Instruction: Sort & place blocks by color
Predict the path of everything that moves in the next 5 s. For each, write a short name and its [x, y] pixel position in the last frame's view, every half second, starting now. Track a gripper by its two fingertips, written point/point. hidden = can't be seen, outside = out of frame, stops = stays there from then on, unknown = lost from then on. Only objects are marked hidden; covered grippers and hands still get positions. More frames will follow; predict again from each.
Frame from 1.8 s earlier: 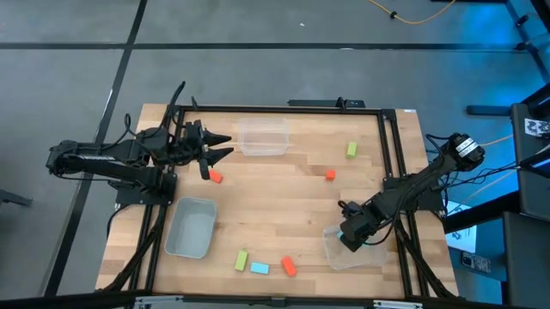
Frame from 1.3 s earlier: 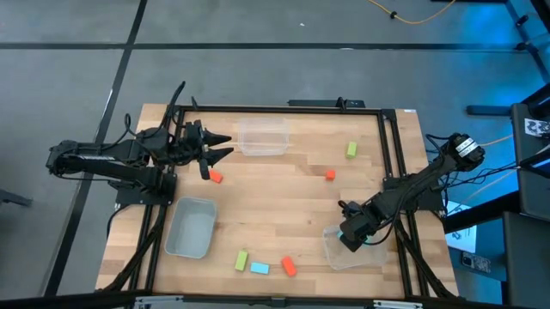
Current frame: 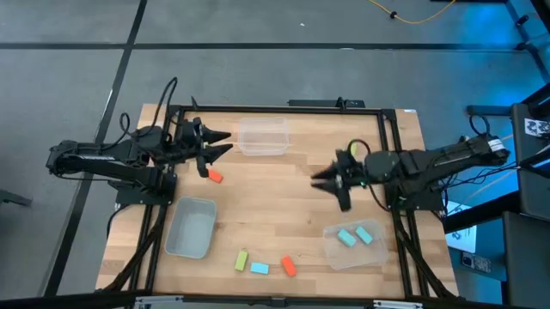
robot's left gripper: [231, 134]/[233, 144] [231, 134]/[232, 143] [231, 134]/[232, 143] [251, 171]/[249, 182] [267, 227]/[263, 240] [264, 250]/[260, 263] [262, 257]/[258, 273] [262, 260]/[257, 275] [261, 254]/[257, 270] [260, 256]/[258, 265] [256, 244]/[254, 251]
robot's right gripper: [311, 184]/[311, 177] [309, 167]/[307, 160] [309, 166]/[307, 160] [308, 158]/[308, 151] stops

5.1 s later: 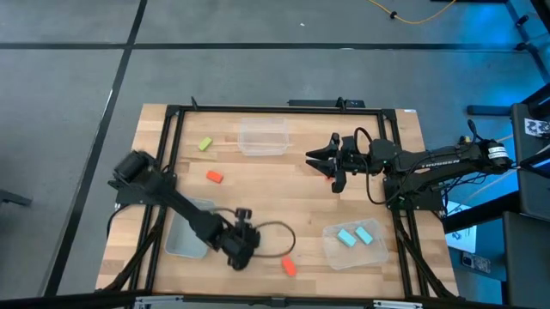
light blue block: hidden [250, 169] [263, 166] [273, 166] [279, 169] [284, 173] [284, 171] [284, 171] [288, 167] [326, 167] [333, 156]
robot's left gripper: [255, 233]/[254, 240] [250, 165]/[251, 172] [259, 150]/[259, 157] [279, 166]/[279, 173] [279, 166]/[279, 173] [283, 169]/[283, 176] [283, 167]/[284, 175] [283, 167]/[284, 175] [276, 162]/[277, 174] [247, 142]/[250, 154] [229, 139]/[229, 148]
robot's right gripper: [306, 161]/[306, 154] [307, 157]/[306, 153] [296, 163]/[297, 162] [286, 172]/[287, 172] [286, 172]/[288, 173] [287, 171]/[289, 172] [286, 173]/[288, 173] [287, 173]/[288, 173] [294, 169]/[295, 169] [332, 169]/[333, 168] [339, 159]/[338, 157]

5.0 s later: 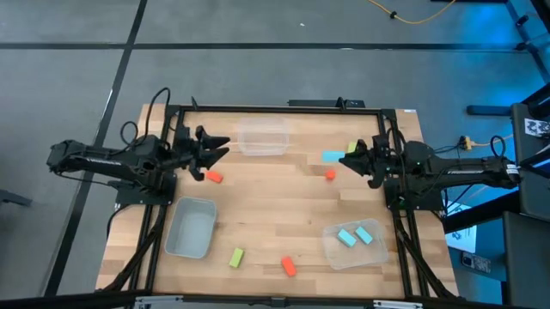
light blue block: [333, 156] [333, 165] [342, 209] hidden hidden hidden hidden [365, 248] stops
robot's right gripper: [339, 159]/[338, 157] [339, 162]/[338, 160] [357, 224]/[356, 222] [372, 253]/[374, 251] [369, 250]/[371, 248] [366, 250]/[371, 246] [367, 252]/[374, 245] [321, 203]/[324, 195] [307, 168]/[308, 157] [312, 159]/[310, 145] [312, 159]/[310, 145]

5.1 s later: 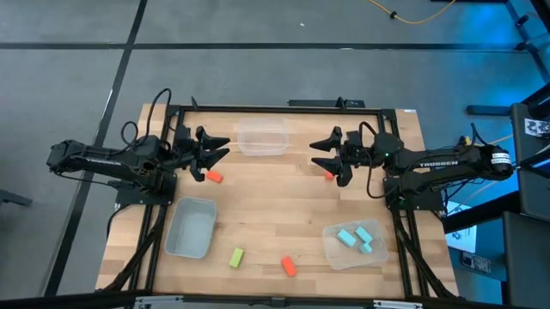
lime green block: hidden hidden hidden hidden hidden hidden hidden [243, 152] [270, 169] stops
robot's left gripper: [230, 140]/[229, 149] [226, 127]/[232, 133] [198, 142]/[206, 147] [200, 142]/[208, 146] [201, 145]/[209, 149] [204, 146]/[209, 149] [215, 137]/[219, 140] [247, 152]/[249, 157] [271, 169]/[272, 176] stops
robot's right gripper: [312, 159]/[310, 145] [312, 159]/[310, 145] [312, 159]/[310, 145] [312, 158]/[310, 146] [312, 158]/[310, 146] [312, 158]/[310, 146] [312, 157]/[310, 147] [312, 164]/[309, 152] [302, 179]/[298, 167] stops

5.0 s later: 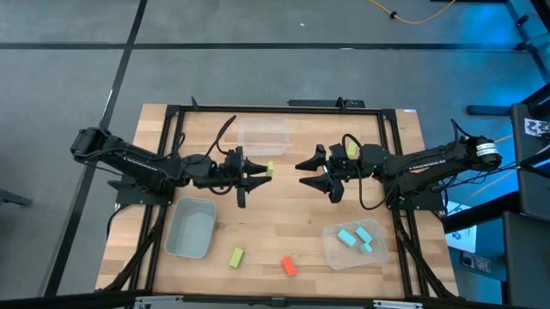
lime green block: [270, 169] hidden hidden hidden hidden hidden hidden [200, 221] stops
robot's left gripper: [271, 170]/[272, 177] [237, 201]/[237, 207] [192, 214]/[191, 221] [196, 220]/[195, 226] [199, 224]/[200, 231] [199, 220]/[199, 226] [195, 221]/[197, 232] [219, 192]/[219, 205] [256, 160]/[255, 171] stops

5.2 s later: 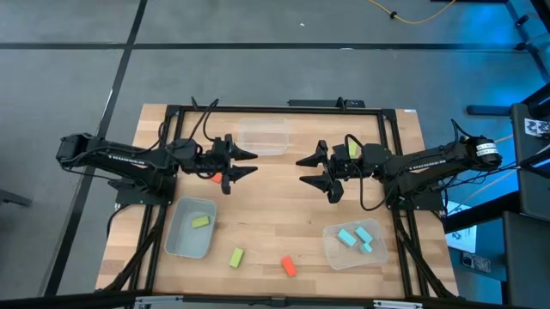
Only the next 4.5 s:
lime green block: [352, 149] hidden hidden hidden hidden hidden hidden hidden hidden [324, 159]
robot's right gripper: [300, 178]/[296, 163] [293, 154]/[298, 146] [338, 154]/[351, 151] [347, 148]/[359, 150] [347, 145]/[359, 147] [346, 150]/[358, 153] [347, 152]/[356, 154] [350, 154]/[357, 155] [348, 155]/[354, 153] [327, 163]/[329, 160]

